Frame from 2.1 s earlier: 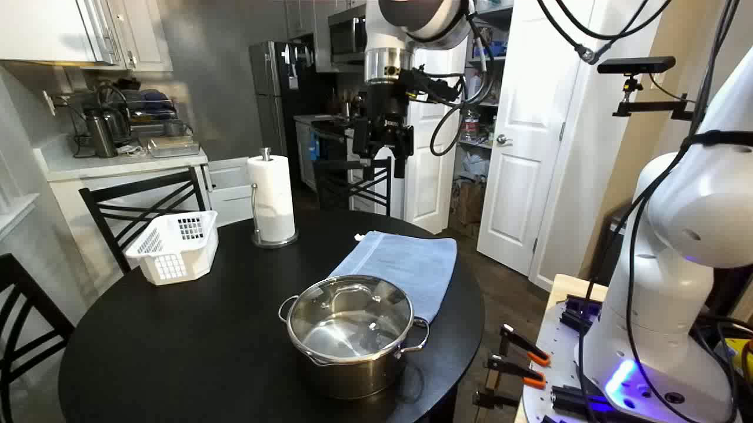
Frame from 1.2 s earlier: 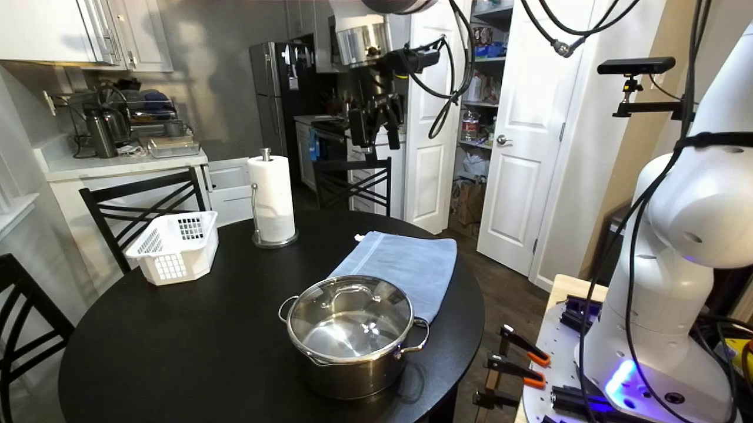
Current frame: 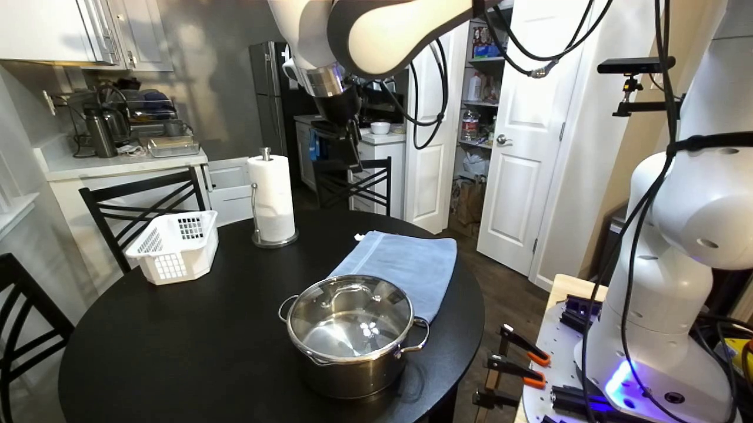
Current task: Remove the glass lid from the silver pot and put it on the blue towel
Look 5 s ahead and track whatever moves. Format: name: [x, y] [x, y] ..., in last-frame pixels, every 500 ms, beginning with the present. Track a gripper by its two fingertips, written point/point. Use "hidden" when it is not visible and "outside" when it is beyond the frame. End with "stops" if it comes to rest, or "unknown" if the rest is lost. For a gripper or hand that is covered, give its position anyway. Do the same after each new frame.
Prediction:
gripper: [357, 140]/[357, 169] [357, 140]/[357, 169] [357, 140]/[357, 169] [357, 140]/[357, 169] [333, 144]/[334, 173] [306, 192]/[314, 216] [307, 214]/[321, 233] [309, 223]/[321, 243] [331, 263]/[341, 287] [346, 278]/[356, 303] [348, 283]/[357, 309]

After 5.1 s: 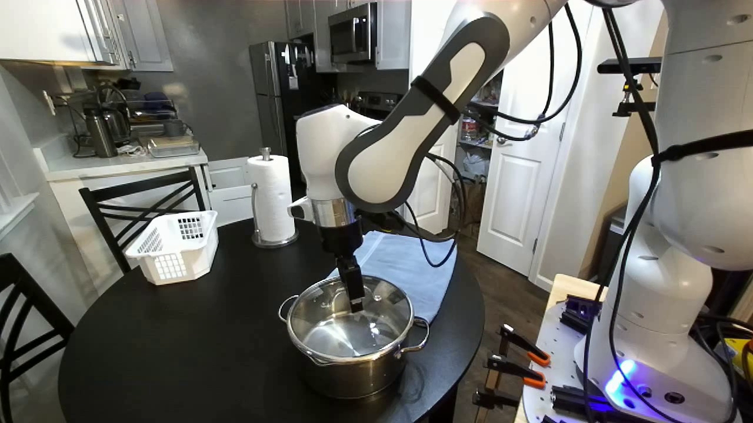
glass lid: [351, 316] [351, 316] [351, 316] [351, 315] [347, 290] [368, 248] [391, 216] [391, 235] [391, 254] [392, 269] [392, 269]
gripper: [348, 283]/[357, 309] [354, 290]/[358, 308] [359, 290]/[360, 295] [359, 289]/[360, 294] [355, 265]/[356, 270] [377, 225]/[377, 229] [399, 196]/[398, 198] [394, 219]/[392, 222] [397, 240]/[395, 243] [395, 239]/[391, 246] [393, 231]/[386, 241]

